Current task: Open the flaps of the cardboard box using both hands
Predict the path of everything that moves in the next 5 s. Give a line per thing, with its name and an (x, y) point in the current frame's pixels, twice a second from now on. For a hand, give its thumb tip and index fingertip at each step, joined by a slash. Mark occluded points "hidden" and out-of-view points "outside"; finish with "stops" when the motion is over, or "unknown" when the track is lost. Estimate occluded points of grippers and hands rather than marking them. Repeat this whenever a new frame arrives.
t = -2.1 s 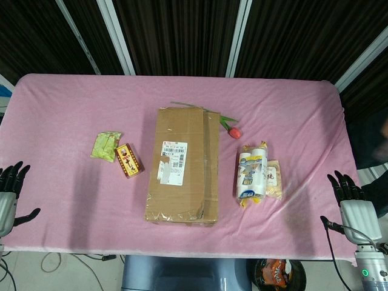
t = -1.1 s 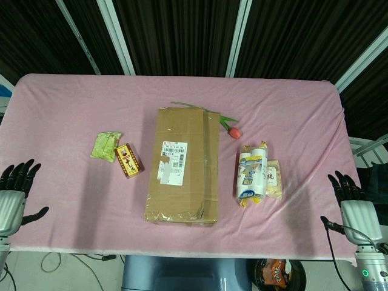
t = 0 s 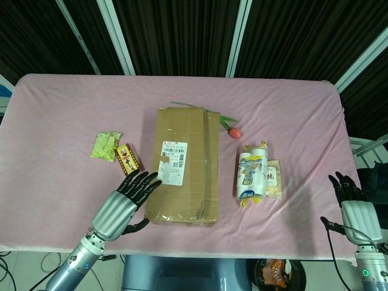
brown cardboard box: (184, 165) (184, 164) (186, 161) (183, 160) (170, 159) (155, 160) (154, 160) (151, 158) (146, 154) (153, 161) (153, 161)
small yellow and brown carton: (128, 161) (128, 161) (128, 161) (128, 161) (128, 161) hidden (121, 156) (121, 156) hidden (121, 156) (121, 156)
left robot hand: (148, 220)/(161, 182) (166, 221)/(181, 184) (167, 213)/(182, 181) (153, 206)/(165, 175) (121, 193)/(123, 162) (97, 184)/(92, 152) (99, 176)/(93, 144) (82, 167)/(71, 134) (42, 164)/(24, 129) (40, 198)/(28, 161) (36, 207)/(25, 170)
right robot hand: (322, 218)/(329, 176) (321, 218)/(329, 176) (321, 218)/(328, 176) (321, 218)/(329, 176) (321, 218)/(329, 176) (321, 218)/(329, 176) (321, 218)/(329, 176) (322, 217)/(330, 176) (321, 217)/(329, 175) (318, 211)/(324, 171) (302, 186)/(297, 156)

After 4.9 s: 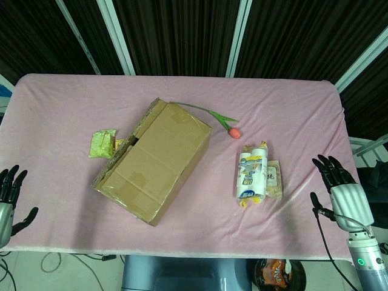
left robot hand: (36, 208)/(26, 171) (34, 205)/(21, 168) (32, 202)/(17, 165) (31, 201)/(15, 163) stops
right robot hand: (313, 193)/(313, 159) (253, 160)/(235, 145) (175, 150)/(159, 143) (135, 163)/(122, 158) (130, 168)/(118, 161) (126, 171)/(114, 162) (124, 173)/(113, 162) (128, 173)/(116, 160) (132, 172)/(120, 157) (139, 170)/(127, 152) (152, 164)/(138, 148)

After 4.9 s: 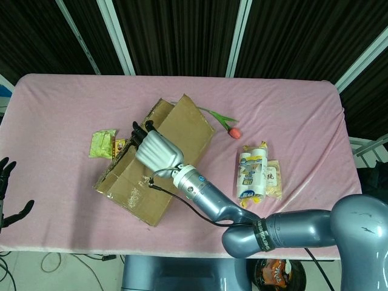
brown cardboard box: (156, 161) (156, 161) (156, 161) (156, 163) (160, 166) stops
left robot hand: (33, 201)/(15, 162) (32, 201)/(15, 162) (32, 202)/(16, 163) (34, 203)/(19, 164) (35, 203)/(23, 165) (39, 202)/(29, 163) (70, 190)/(76, 153) (117, 170)/(137, 146) (138, 165)/(159, 150) (144, 164)/(163, 150) (144, 162)/(162, 150)
right robot hand: (149, 165)/(135, 149) (166, 162)/(153, 145) (184, 166)/(172, 148) (216, 173)/(203, 153) (267, 178)/(253, 146) (309, 193)/(303, 154) (315, 196)/(314, 158) (318, 194)/(319, 155) stops

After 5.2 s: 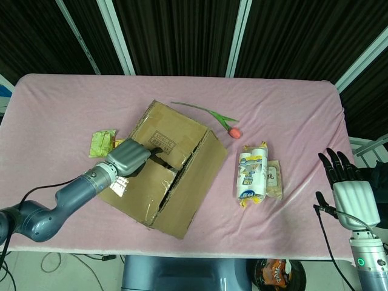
brown cardboard box: (159, 169) (159, 169) (159, 169) (158, 169) (156, 173) stops
left robot hand: (145, 162)/(162, 150) (143, 158)/(162, 146) (135, 172)/(156, 156) (127, 192)/(151, 174) (112, 214)/(138, 190) (92, 232)/(118, 200) (63, 215)/(73, 175) (35, 208)/(28, 170) (24, 209)/(13, 172) stops
right robot hand: (318, 193)/(319, 154) (317, 193)/(319, 153) (315, 193)/(316, 155) (315, 194)/(317, 154) (313, 195)/(314, 156) (311, 196)/(312, 157) (302, 199)/(302, 160) (272, 191)/(267, 150) (220, 191)/(210, 155) (161, 201)/(147, 175) (145, 198)/(133, 179)

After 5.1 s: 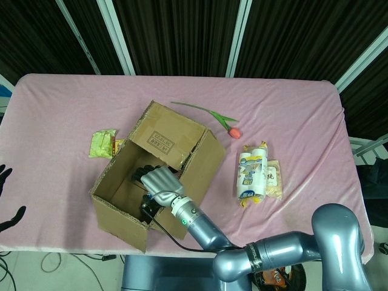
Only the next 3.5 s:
right robot hand: (144, 196)/(132, 179) (148, 197)/(138, 180) (153, 189)/(145, 170) (163, 166)/(154, 143) (186, 133)/(179, 106) (218, 123)/(214, 89) (260, 162)/(259, 117) (292, 195)/(294, 150)

